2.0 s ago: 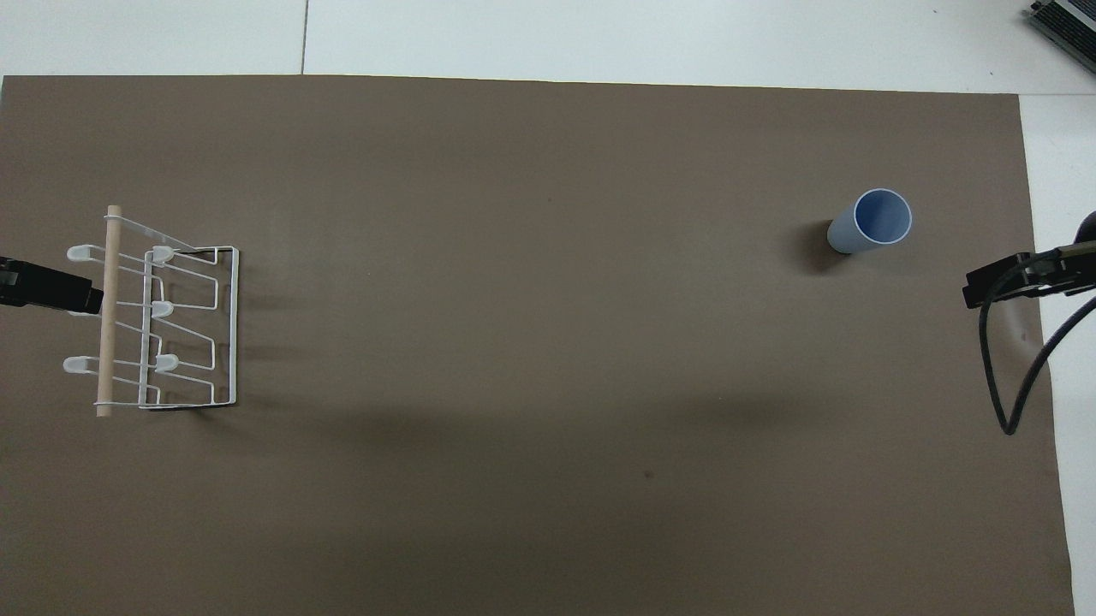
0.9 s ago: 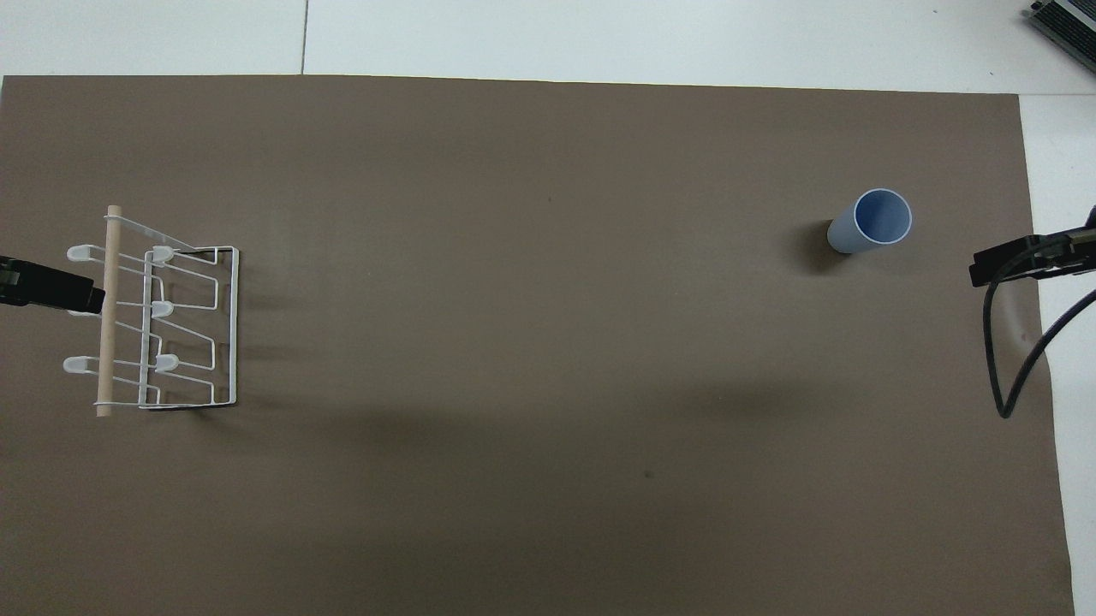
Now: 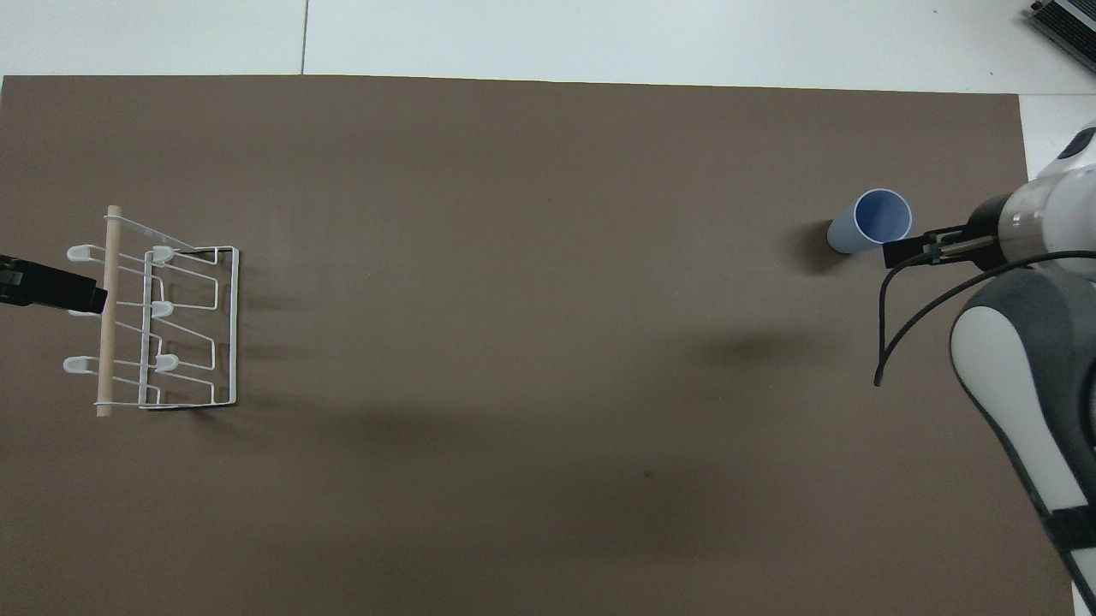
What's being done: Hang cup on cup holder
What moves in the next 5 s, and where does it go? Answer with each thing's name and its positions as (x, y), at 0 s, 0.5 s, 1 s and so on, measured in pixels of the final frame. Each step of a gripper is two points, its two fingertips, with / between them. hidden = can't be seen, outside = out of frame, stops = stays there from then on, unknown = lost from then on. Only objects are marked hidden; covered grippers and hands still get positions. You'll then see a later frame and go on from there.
blue cup: (870, 222) (870, 222) (870, 222) (869, 222) (864, 221) (863, 218) (897, 214) (963, 250) (896, 297) (735, 304) (575, 305)
robot's left gripper: (93, 299)/outside (93, 299)/outside (93, 299)/outside (93, 299)/outside (93, 301)/outside (93, 301)/outside (90, 301)/outside (92, 301)/outside (146, 297)/(71, 252) (210, 299)/(159, 229) (283, 309)/(244, 226)
robot's right gripper: (923, 233)/(853, 245) (901, 205)/(834, 215) (863, 210)/(800, 216) (868, 211)/(805, 218) (848, 213)/(820, 217) (841, 214)/(837, 215) (874, 209)/(869, 210) (959, 251)/(953, 252) (880, 290)/(875, 291) (739, 276)/(735, 274) (591, 266)/(588, 261)

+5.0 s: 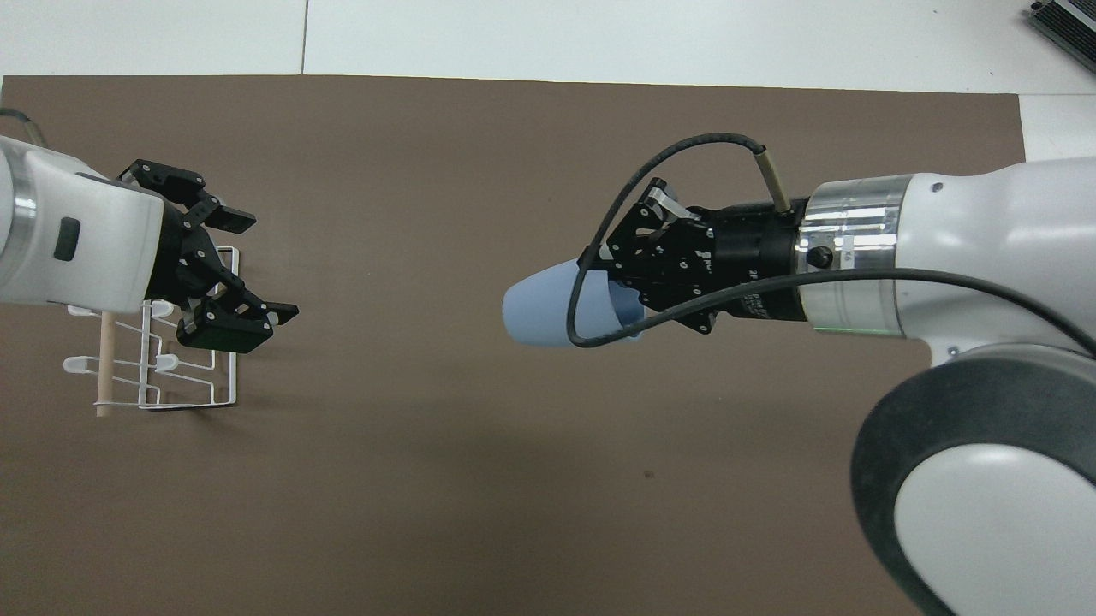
blue cup: (570, 305) (459, 287) (464, 284) (467, 284) (474, 286) (472, 286) (454, 272) (384, 265) (303, 279) hidden (123, 236)
robot's left gripper: (285, 309)/(246, 226) (364, 324)/(332, 233) (386, 315)/(364, 215) (442, 325)/(423, 220) (467, 328)/(452, 238) (466, 327)/(453, 242) (450, 316)/(435, 233) (382, 298)/(369, 218) (252, 319)/(246, 242) (165, 322)/(166, 249) (127, 282)/(138, 213)
robot's right gripper: (587, 266)/(584, 261) (491, 242)/(490, 235) (496, 239)/(495, 232) (496, 239)/(495, 232) (496, 241)/(495, 234) (496, 242)/(495, 234) (503, 262)/(496, 209) (504, 262)/(497, 207) (537, 242)/(517, 196) (630, 246)/(593, 229) (701, 261)/(657, 269)

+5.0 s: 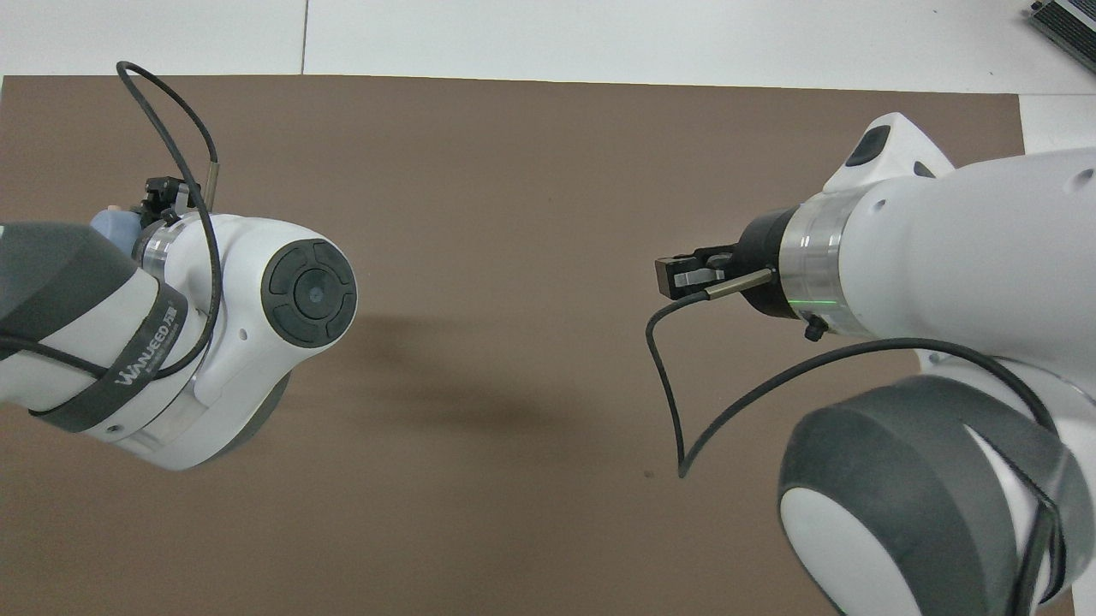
blue cup: (123, 236) (114, 228) (98, 218) (91, 220) hidden hidden (194, 258) hidden (194, 258) stops
robot's left gripper: (127, 281)/(138, 213) (110, 264)/(126, 200) (94, 248)/(112, 185) (86, 254)/(103, 193) (86, 255)/(103, 194) (85, 263)/(106, 188) (125, 326)/(121, 246) (201, 389)/(156, 319) (218, 378)/(144, 330) (175, 355)/(92, 314) (195, 343)/(111, 308)
robot's right gripper: (703, 261)/(659, 269) (785, 265)/(740, 278) (885, 273)/(839, 280) (1000, 289)/(950, 288) (1024, 286)/(955, 288) (1041, 281)/(965, 290) (1060, 281)/(967, 291) (1063, 282)/(969, 290) (1065, 288)/(971, 289) stops

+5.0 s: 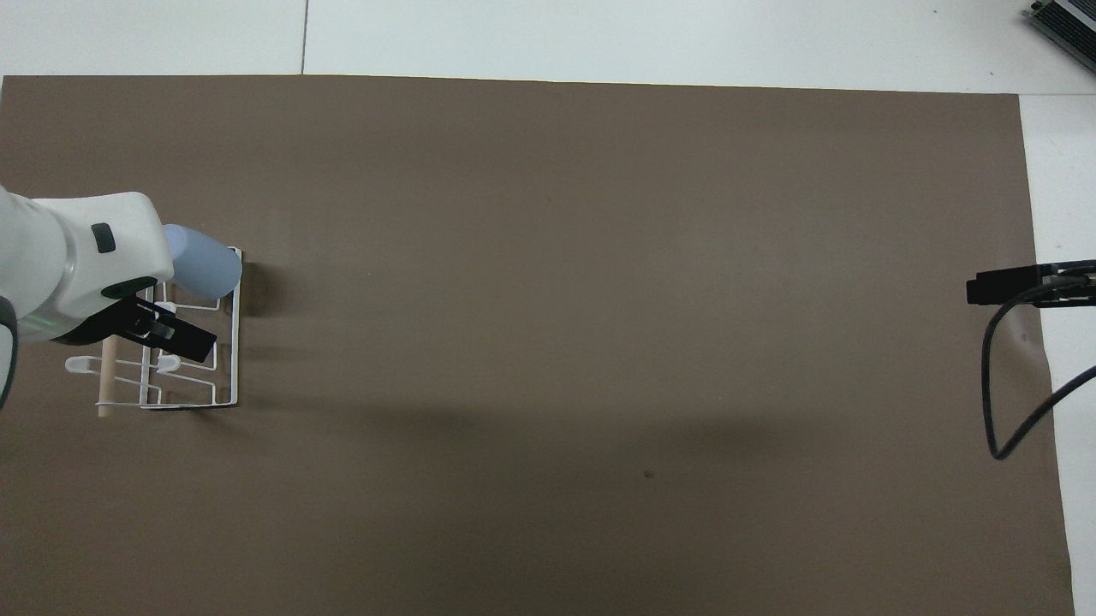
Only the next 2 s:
robot's left gripper: (196, 342)/(111, 308) (150, 305)/(60, 285) (138, 303)/(46, 285) (138, 309)/(47, 292) (109, 307)/(16, 295)

